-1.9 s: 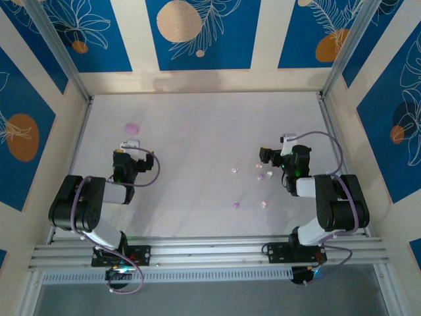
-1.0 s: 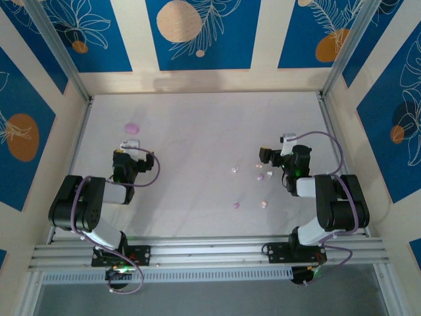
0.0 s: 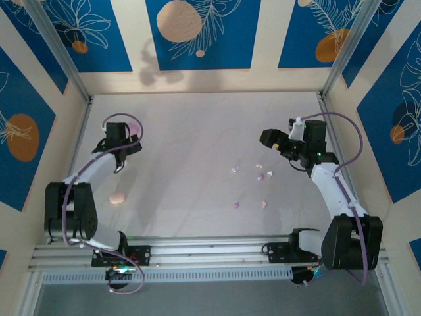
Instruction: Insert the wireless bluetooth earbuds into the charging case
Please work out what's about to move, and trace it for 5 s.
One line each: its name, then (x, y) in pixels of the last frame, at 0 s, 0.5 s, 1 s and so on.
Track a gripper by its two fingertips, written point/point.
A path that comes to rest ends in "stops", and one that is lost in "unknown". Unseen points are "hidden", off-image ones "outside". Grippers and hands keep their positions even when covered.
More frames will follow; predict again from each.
white charging case: (119, 165) (119, 165) (119, 165) (119, 165) (125, 166) (144, 167) hidden hidden hidden (204, 189) (203, 189)
robot's left gripper: (111, 149)/(133, 142) (109, 164)/(127, 154) (111, 167)/(126, 157) (115, 166)/(127, 157) (117, 167)/(127, 159) (151, 168)/(164, 165) (193, 185)/(206, 188) (196, 184)/(217, 191) (158, 175)/(181, 174) (143, 176)/(165, 172) (142, 176)/(165, 172)
robot's right gripper: (261, 136)/(275, 144) (260, 144)/(275, 153) (260, 146)/(275, 156) (260, 147)/(275, 157) (260, 149)/(276, 160) (262, 151)/(277, 163) (263, 164)/(277, 176) (256, 169)/(270, 179) (217, 196)/(229, 185) (208, 195)/(212, 178) (206, 195)/(209, 181)

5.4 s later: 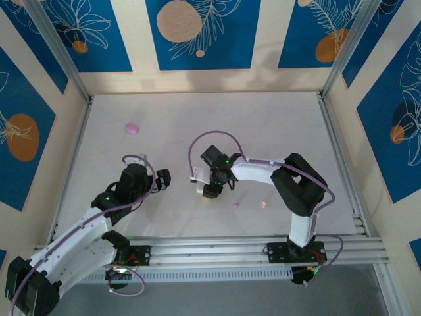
white charging case: (203, 188) (207, 173) (210, 161) (210, 161) (210, 161) (209, 160) (209, 161) (210, 162) (211, 162) (210, 160) (209, 158)
robot's left gripper: (142, 176)/(165, 172) (167, 165)/(180, 166) (200, 160)/(207, 167) (207, 163)/(213, 169) (210, 161)/(214, 165) stops
robot's right gripper: (206, 193)/(207, 184) (208, 175)/(211, 164) (214, 167)/(217, 156) (212, 168)/(216, 156) (211, 168)/(214, 156) (213, 171)/(218, 155) (227, 160)/(233, 151) (220, 165)/(226, 157) (216, 163)/(222, 156) (216, 157)/(223, 149) (218, 156)/(226, 148)

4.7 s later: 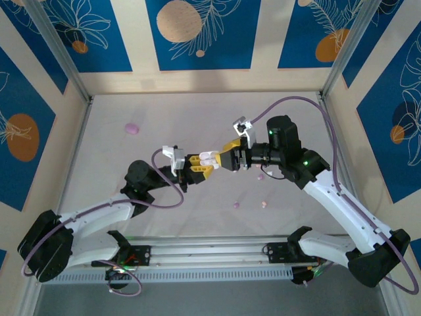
robot's right gripper: (216, 156)/(224, 148) (232, 148)/(241, 142) (265, 157)/(273, 162) (272, 164)/(279, 168) (268, 166)/(276, 168) (267, 169)/(275, 171) (267, 172)/(275, 174) (267, 172)/(275, 174) (267, 173)/(274, 174) (267, 173)/(274, 173) (267, 166)/(273, 167)

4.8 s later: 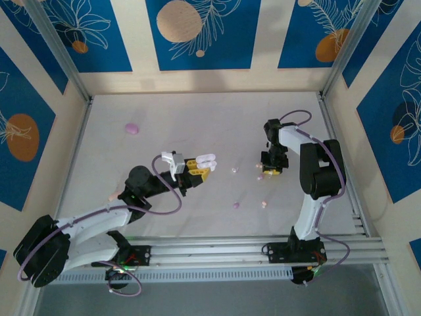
white earbud: (270, 174) hidden hidden hidden (216, 158) (214, 160) stops
robot's right gripper: (268, 172)/(273, 173) (259, 153)/(265, 153) (238, 149)/(244, 146) (224, 148)/(230, 144) (218, 155)/(223, 151) (215, 157)/(220, 153) (215, 161)/(220, 156) (214, 164)/(222, 157) (217, 160)/(228, 153) (220, 159)/(229, 154) (221, 157)/(231, 153)

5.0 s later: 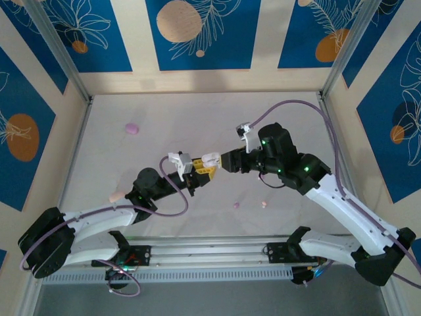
white charging case: (211, 161) (207, 158) (201, 159) stops
white earbud: (215, 163) (211, 160) (205, 161) stops
robot's left gripper: (213, 164)/(215, 167) (208, 161)/(210, 166) (202, 162)/(204, 167) stops
robot's right gripper: (221, 157)/(230, 154) (246, 147)/(256, 150) (233, 157)/(242, 159) (228, 161)/(237, 163) (228, 164)/(237, 165) (231, 173)/(240, 174) (232, 169)/(242, 170) (230, 169)/(239, 170) (227, 175)/(236, 175) (227, 175)/(237, 175) (230, 169)/(239, 168)

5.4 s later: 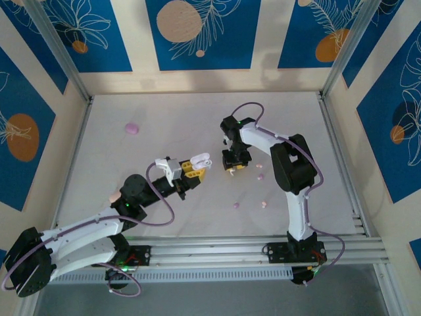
white charging case: (201, 162) (201, 162) (201, 162) (201, 162) (201, 162) (201, 162) (201, 162) (203, 162) (207, 161) (208, 159) (210, 157)
robot's left gripper: (202, 165)/(204, 169) (202, 165)/(204, 169) (202, 165)/(204, 169) (202, 165)/(204, 169) (202, 165)/(204, 169) (202, 165)/(204, 169) (202, 165)/(205, 169) (203, 166)/(205, 170) (208, 165)/(210, 168) (216, 163)/(218, 167) (214, 159)/(216, 162)
robot's right gripper: (229, 169)/(238, 168) (230, 170)/(236, 168) (230, 170)/(236, 169) (230, 170)/(236, 169) (231, 171)/(238, 170) (230, 170)/(237, 169) (231, 170)/(237, 169) (232, 169)/(238, 168) (233, 141)/(239, 141) (211, 152)/(216, 150) (206, 154)/(211, 152)

